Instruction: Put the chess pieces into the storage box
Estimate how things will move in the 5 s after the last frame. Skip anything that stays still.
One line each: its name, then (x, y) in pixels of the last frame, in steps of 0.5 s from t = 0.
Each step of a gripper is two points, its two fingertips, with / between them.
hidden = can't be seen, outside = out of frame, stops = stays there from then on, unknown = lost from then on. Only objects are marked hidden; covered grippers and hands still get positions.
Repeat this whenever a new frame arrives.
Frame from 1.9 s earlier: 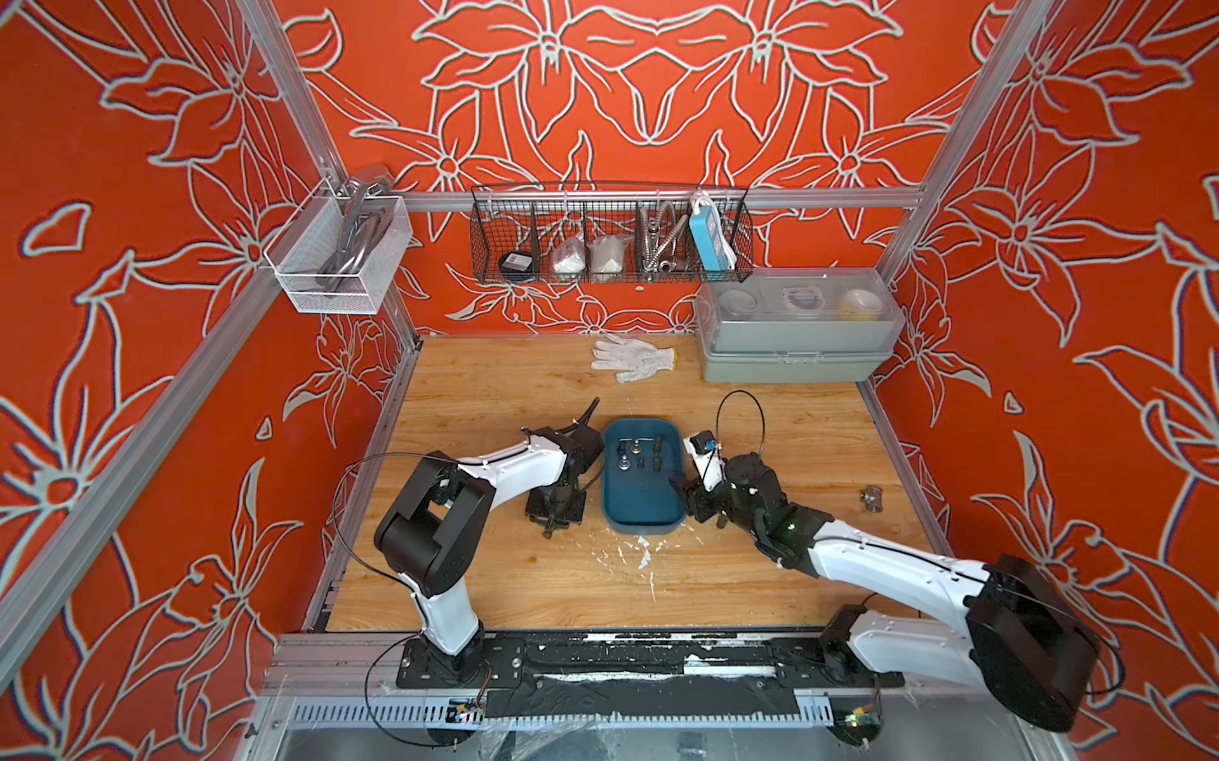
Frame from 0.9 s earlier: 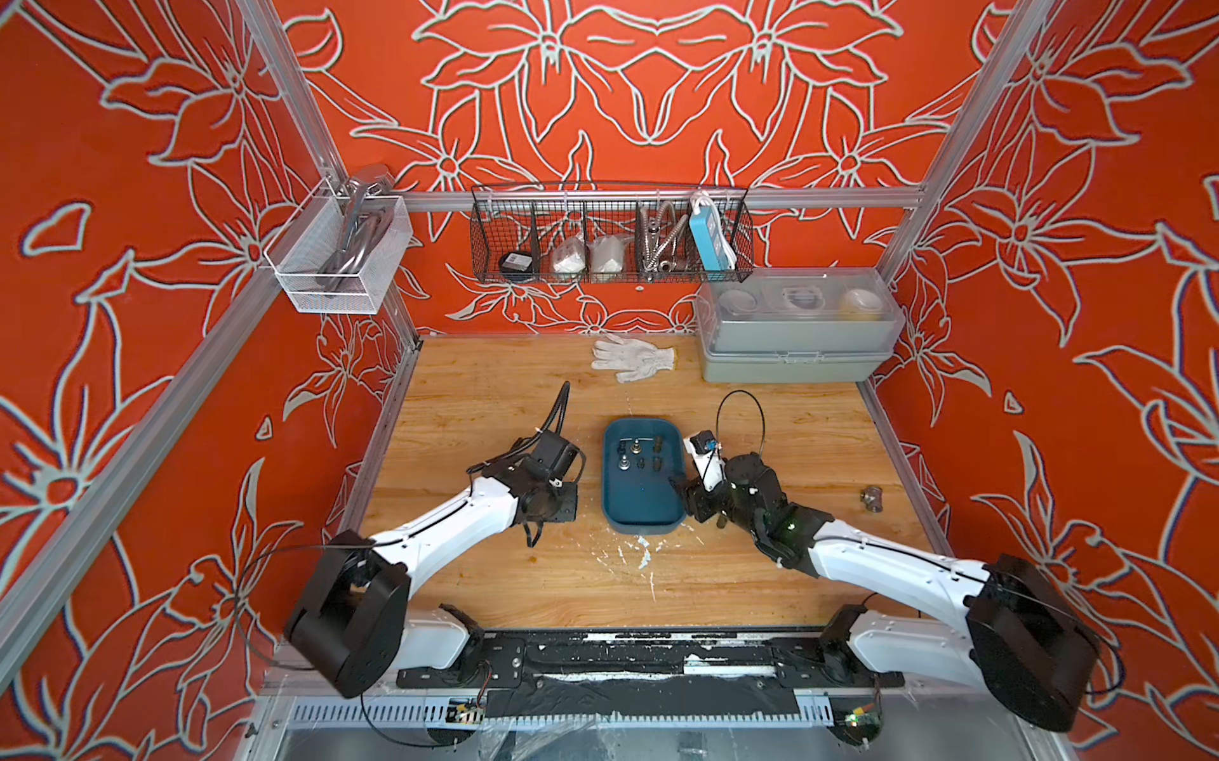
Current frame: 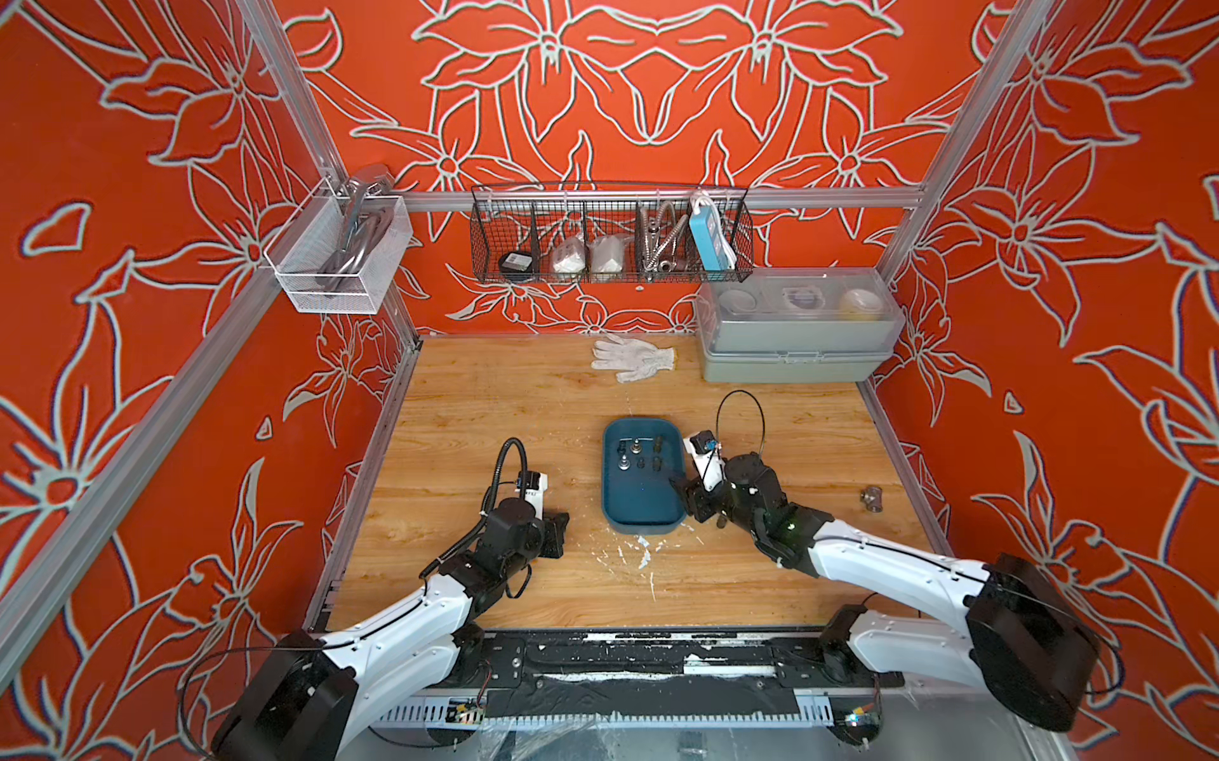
robot's left gripper: (562, 517)/(566, 517) (562, 512)/(566, 513) (564, 518)/(568, 518) (563, 516)/(566, 517) (573, 516)/(576, 516) (585, 518)/(588, 519) (586, 512)/(591, 514) (583, 504)/(593, 508) (542, 490)/(561, 489) (565, 508)/(585, 505) (574, 514)/(594, 513)

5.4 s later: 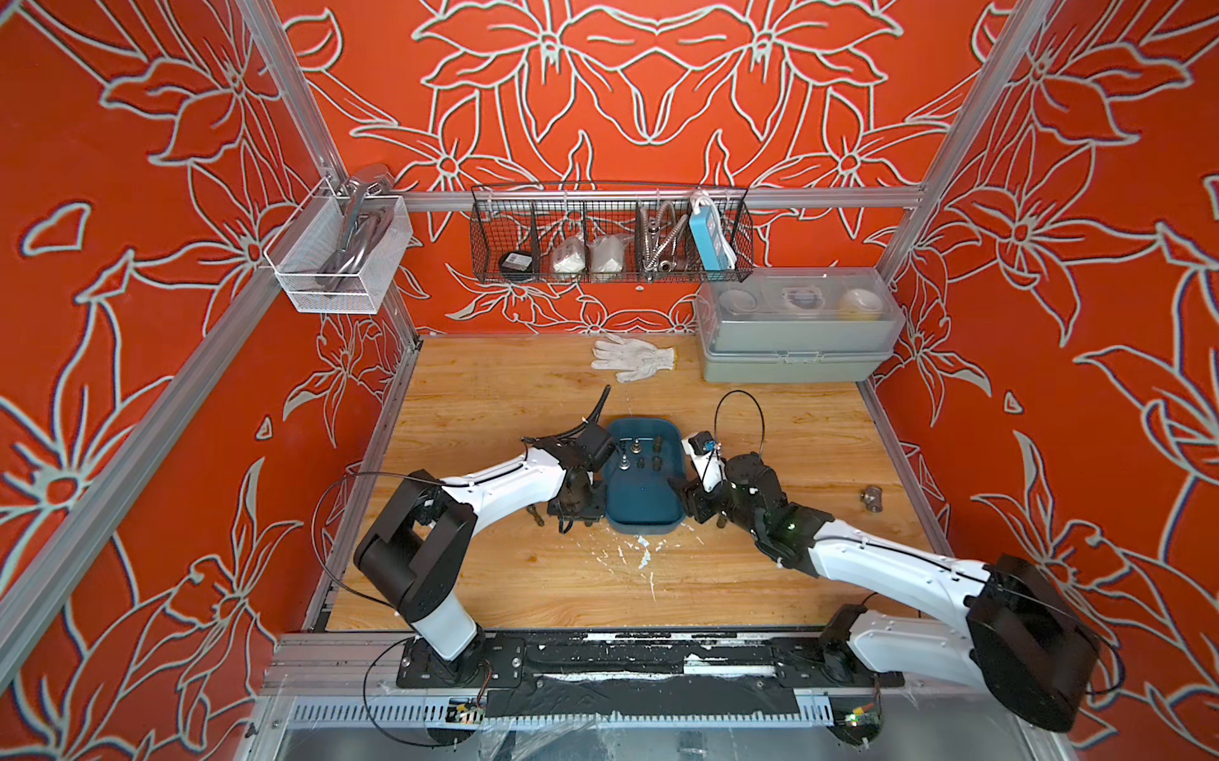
robot's left gripper: (579, 514)/(594, 515) (583, 516)/(592, 517) (583, 517)/(588, 517) (579, 516)/(584, 516) (594, 467)/(598, 468) (626, 461)/(630, 462) (627, 465)/(631, 467) (625, 470)/(629, 472) (624, 469)/(630, 470) (618, 471)/(632, 474) (613, 454)/(636, 459)
robot's right gripper: (669, 480)/(691, 465) (669, 480)/(691, 465) (669, 480)/(691, 465) (669, 480)/(692, 465) (685, 462)/(710, 451) (688, 461)/(713, 450) (688, 461)/(713, 450) (688, 461)/(713, 451) (688, 461)/(713, 450) (688, 461)/(713, 450) (700, 461)/(726, 453)

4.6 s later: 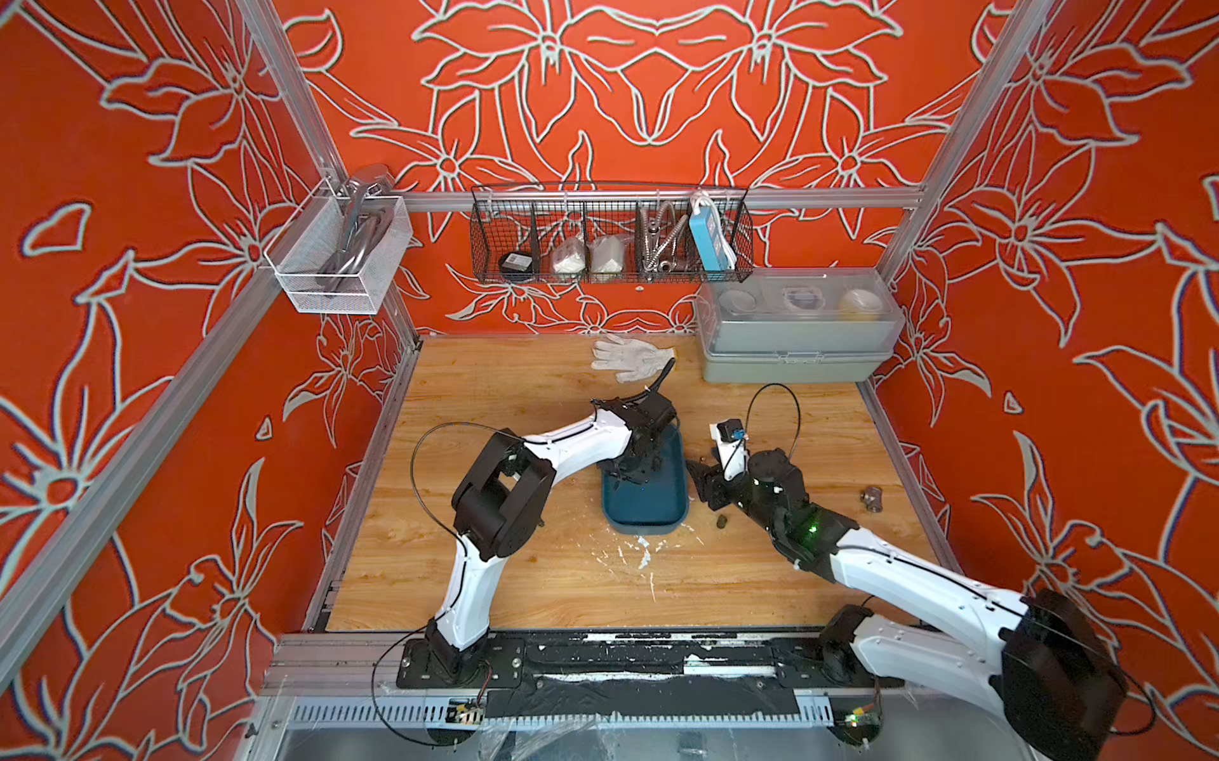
silver chess piece: hidden hidden (729, 470) (729, 470) (729, 470) (729, 470) hidden hidden hidden (644, 481) (644, 481)
robot's left gripper: (617, 469)/(633, 474) (608, 454)/(633, 459) (599, 485)/(623, 494) (603, 496)/(627, 507) (605, 496)/(629, 507) (605, 497)/(629, 507) (587, 486)/(612, 489) (572, 488)/(597, 487) stops
robot's right gripper: (688, 461)/(713, 450) (711, 449)/(738, 446) (722, 449)/(747, 449) (726, 468)/(742, 467) (726, 466)/(736, 466) (728, 465)/(734, 465) (722, 450)/(729, 449) (659, 459)/(665, 456) (644, 472)/(649, 470) stops

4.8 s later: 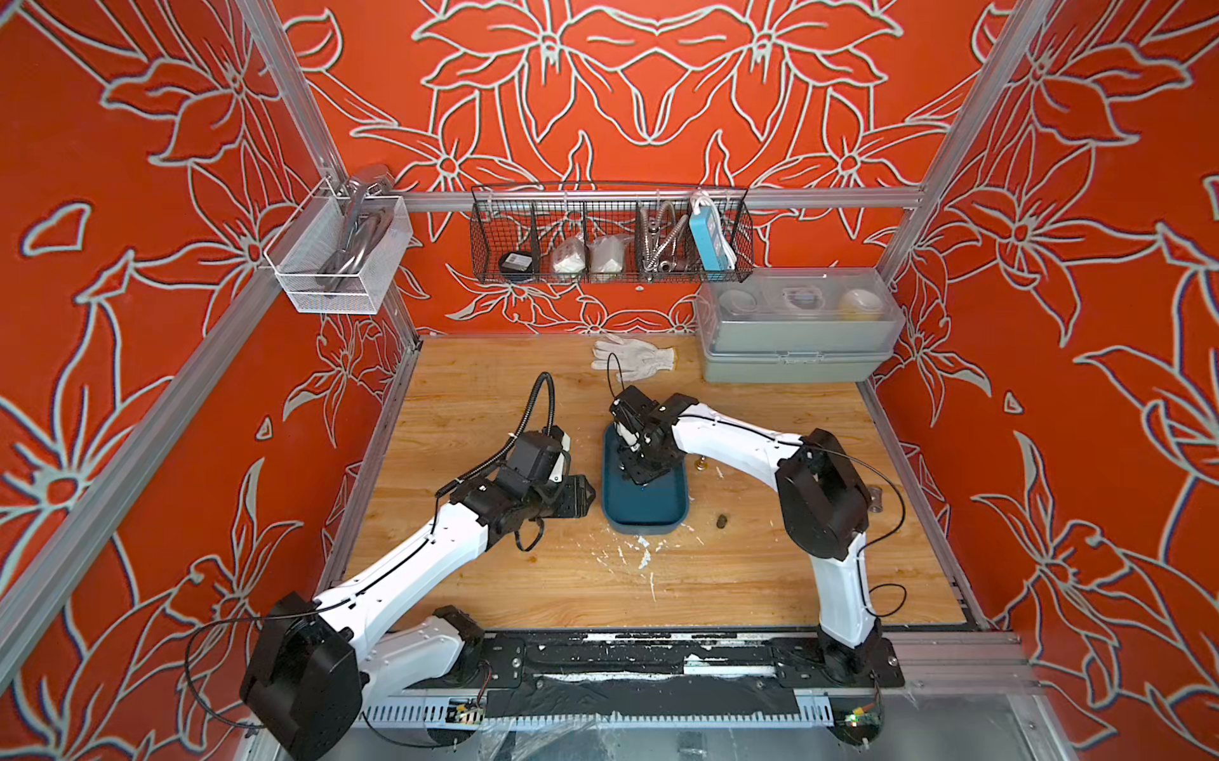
robot's left gripper: (568, 495)/(594, 495) (567, 498)/(593, 497) (583, 491)/(609, 494) (619, 501)/(643, 512) (619, 505)/(643, 516) (618, 506)/(643, 517) (617, 505)/(641, 516) (614, 504)/(639, 514) (594, 491)/(619, 495) (581, 497)/(607, 498) (579, 500)/(604, 501)
robot's right gripper: (639, 477)/(646, 473) (638, 479)/(649, 473) (663, 462)/(681, 454) (722, 505)/(744, 501) (712, 516)/(731, 513) (713, 520)/(726, 518) (715, 519)/(725, 518) (718, 519)/(727, 517) (708, 485)/(717, 483) (684, 469)/(692, 466) (670, 470)/(677, 467)

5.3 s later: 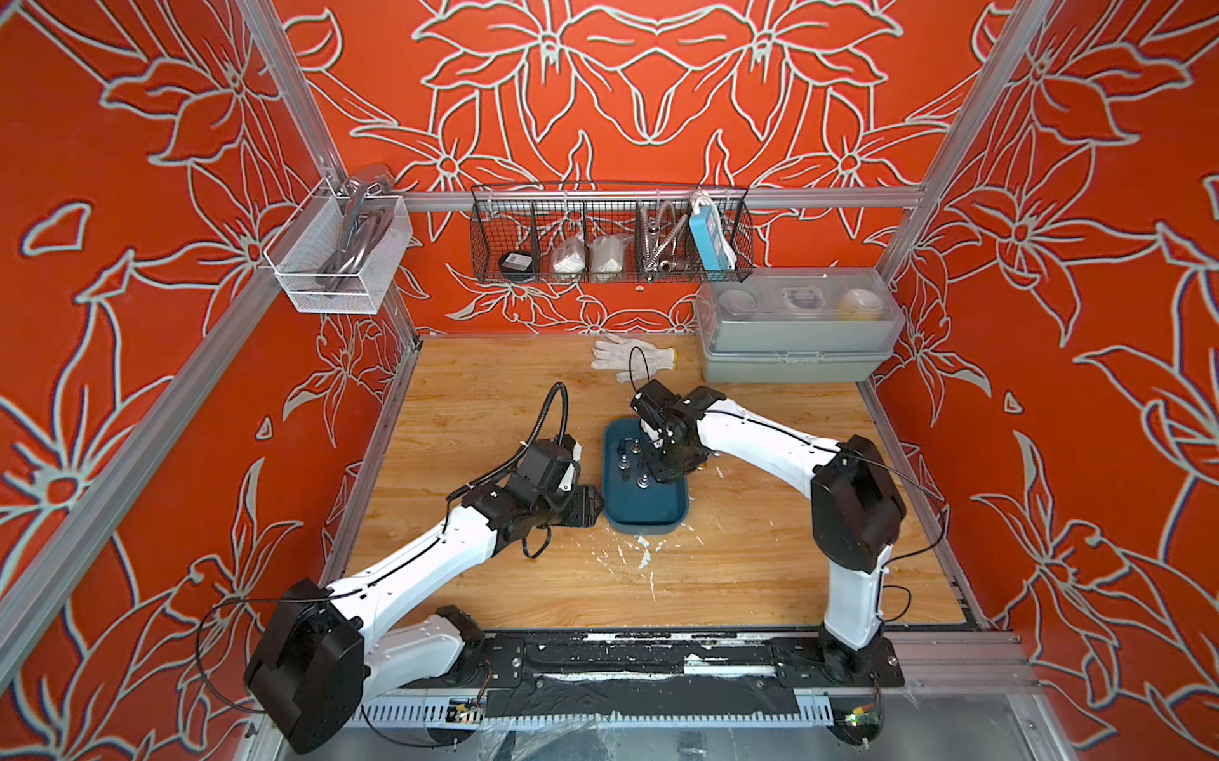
robot's left gripper: (577, 503)/(602, 504) (577, 504)/(602, 505) (576, 503)/(602, 504) (574, 503)/(600, 504) (569, 503)/(595, 503) (528, 514)/(553, 505) (529, 531)/(547, 524) (531, 527)/(546, 522) (531, 520)/(540, 518) (535, 524)/(538, 523) (550, 515)/(553, 514)

